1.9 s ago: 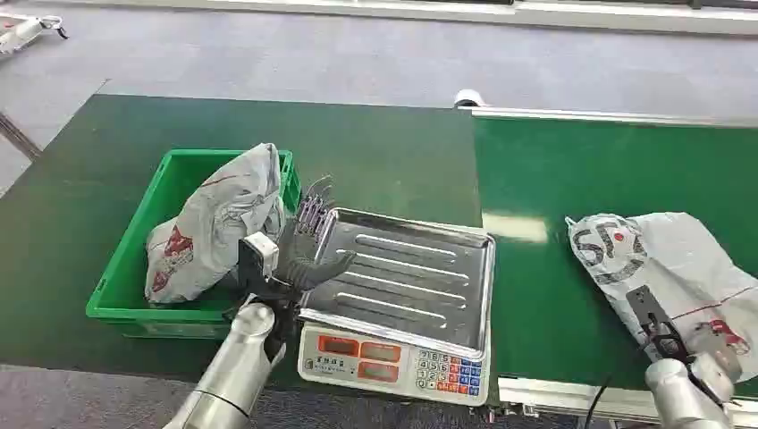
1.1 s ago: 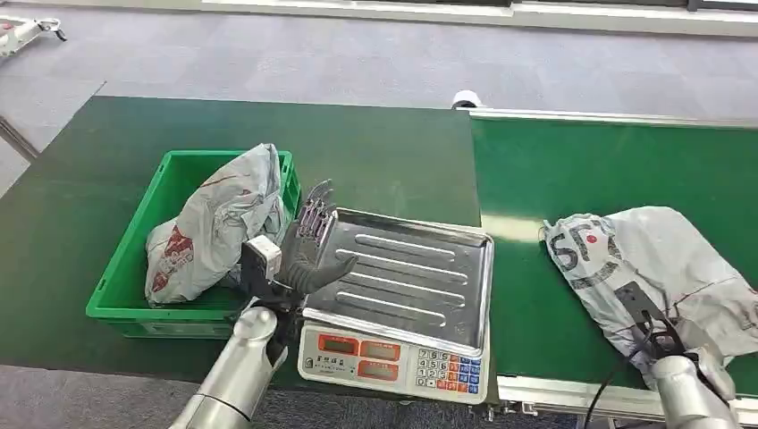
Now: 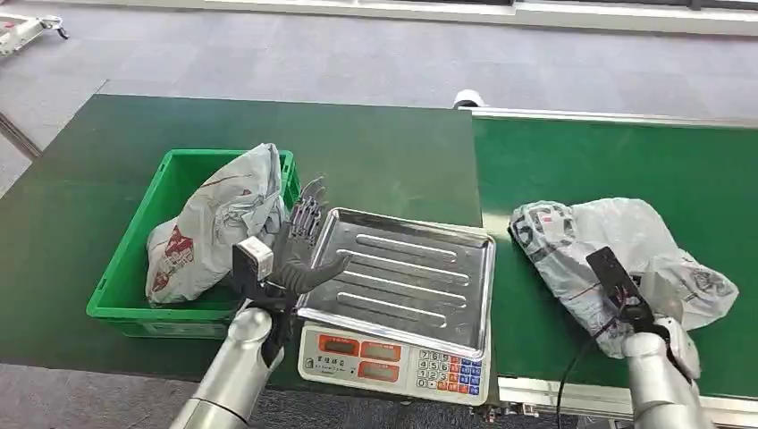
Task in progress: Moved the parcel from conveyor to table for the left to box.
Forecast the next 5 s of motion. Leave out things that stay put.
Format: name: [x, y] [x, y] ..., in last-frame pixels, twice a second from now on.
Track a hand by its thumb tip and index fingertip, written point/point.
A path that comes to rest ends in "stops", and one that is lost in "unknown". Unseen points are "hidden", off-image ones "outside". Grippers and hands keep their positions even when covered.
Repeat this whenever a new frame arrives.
grey SF plastic parcel: [621, 271] [692, 225] [637, 204] [416, 263] [412, 268] [420, 272] [425, 274] [430, 279] stops
left robot hand: [351, 255]/[324, 186] [335, 243]/[297, 180] [269, 199]/[176, 173] [268, 206]/[176, 175] [277, 210]/[187, 180] [290, 215]/[204, 179] [297, 218]/[214, 179] [300, 219]/[217, 179] [301, 214]/[218, 169] [309, 213]/[230, 165] [319, 214]/[238, 159]
right robot hand: [623, 277]/[651, 269] [691, 251]/[713, 250] [554, 245]/[587, 236] [431, 318]/[451, 295] [425, 337]/[443, 311] [448, 325]/[471, 281] [462, 318]/[488, 263] [534, 281]/[584, 214] [649, 251]/[746, 212] [654, 265]/[738, 250] [602, 274]/[664, 252]

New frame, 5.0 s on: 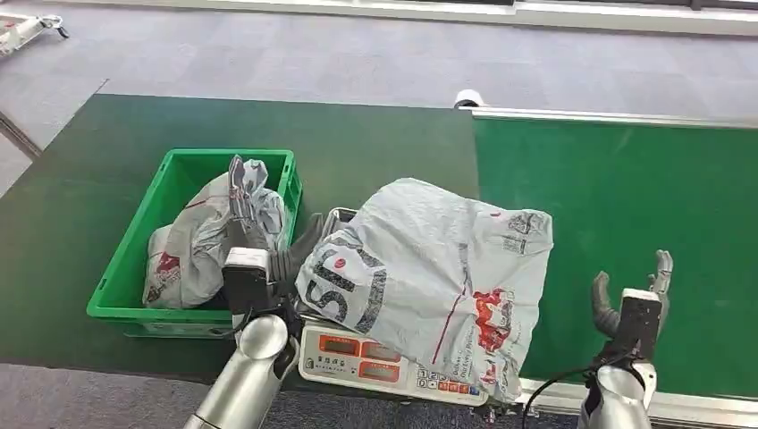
grey SF plastic parcel: [430, 279] [430, 279] [447, 284] [445, 284] [443, 283] [441, 281] [405, 239] [352, 178] [109, 172] [168, 181] [177, 212]
left robot hand: [319, 214]/[238, 159] [434, 321]/[431, 238] [455, 359]/[469, 280] [449, 351]/[470, 281] [448, 337]/[458, 292] [447, 322]/[447, 302] [409, 265]/[381, 245] [320, 229]/[276, 206] [150, 257]/[84, 248] [161, 196]/[117, 198] [173, 203]/[129, 208]
right robot hand: [602, 274]/[664, 252] [593, 270]/[654, 248] [590, 276]/[650, 251] [590, 276]/[649, 251] [589, 277]/[648, 252] [589, 279]/[648, 252] [589, 288]/[647, 263] [596, 290]/[657, 268] [598, 287]/[661, 265] [598, 287]/[660, 264] [597, 282]/[659, 259]

